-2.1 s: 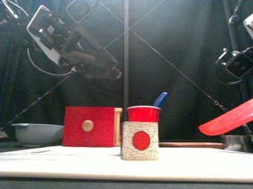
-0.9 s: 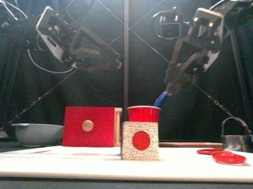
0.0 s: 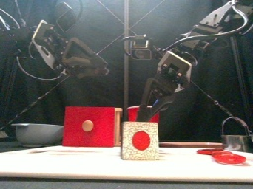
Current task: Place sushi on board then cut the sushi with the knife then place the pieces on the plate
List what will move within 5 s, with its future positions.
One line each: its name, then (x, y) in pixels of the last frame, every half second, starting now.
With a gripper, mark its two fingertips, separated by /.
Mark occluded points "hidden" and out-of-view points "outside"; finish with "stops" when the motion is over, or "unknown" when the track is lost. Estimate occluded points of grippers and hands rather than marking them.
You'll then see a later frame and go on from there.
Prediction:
sushi piece with green centre: hidden hidden (164, 103) (169, 115) (174, 127) (179, 139) (179, 141) stops
robot's right gripper: (136, 114)/(136, 117) (136, 126)/(137, 128) (159, 95)/(159, 100) (183, 113)/(187, 114) (172, 130)/(176, 130) (168, 130)/(176, 131) (181, 92)/(186, 102) (158, 84)/(153, 99) (136, 108)/(135, 116) (138, 122)/(137, 126) (151, 107)/(151, 112)

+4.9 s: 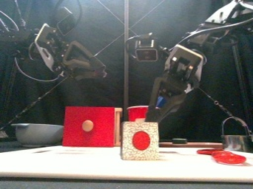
sushi piece with red centre: (146, 131) (196, 114) (191, 123) (185, 137) (188, 138) stops
robot's left gripper: (96, 78)/(92, 70) (96, 80)/(92, 71) (96, 80)/(92, 72) (96, 81)/(92, 72) (95, 82)/(92, 73) (96, 81)/(92, 73) (96, 81)/(92, 73) (96, 81)/(93, 73) (96, 81)/(92, 73) (96, 81)/(92, 73) (95, 83)/(92, 75)
robot's right gripper: (143, 116)/(144, 121) (189, 108)/(190, 110) (184, 120)/(190, 121) (177, 130)/(184, 129) (174, 117)/(182, 120) (170, 101)/(167, 109) (133, 97)/(132, 109) (132, 112)/(132, 121) (133, 118)/(132, 127) (151, 115)/(152, 118) (188, 123)/(192, 121)

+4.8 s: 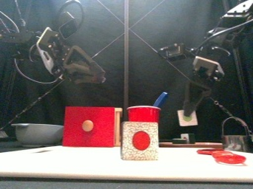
sushi piece with green centre: (187, 118) (191, 125) (194, 132) (198, 138) stops
sushi piece with red centre: (140, 141) (140, 141) (140, 141) (140, 141) (140, 141) (140, 141) (141, 135) (143, 124) (145, 114) (172, 117) (207, 124)
robot's right gripper: (178, 112)/(180, 112) (193, 129)/(197, 127) (190, 134)/(197, 131) (187, 131)/(196, 129) (179, 97)/(180, 107) (150, 91)/(142, 106) (133, 94)/(128, 108) (135, 109)/(129, 119) (135, 113)/(133, 117) (185, 107)/(188, 105) (198, 124)/(203, 122)

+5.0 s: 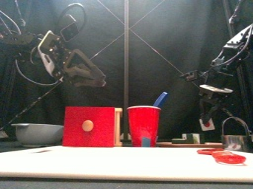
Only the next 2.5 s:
sushi piece with red centre: (207, 124) (207, 130) (206, 136) (206, 139) stops
robot's left gripper: (95, 87)/(92, 79) (95, 87)/(92, 79) (96, 86)/(93, 79) (98, 84)/(96, 76) (109, 79)/(109, 70) (106, 66)/(105, 56)
robot's right gripper: (198, 124)/(203, 122) (197, 131)/(202, 131) (195, 133)/(204, 135) (176, 77)/(176, 89) (187, 53)/(180, 75) (211, 51)/(202, 77)

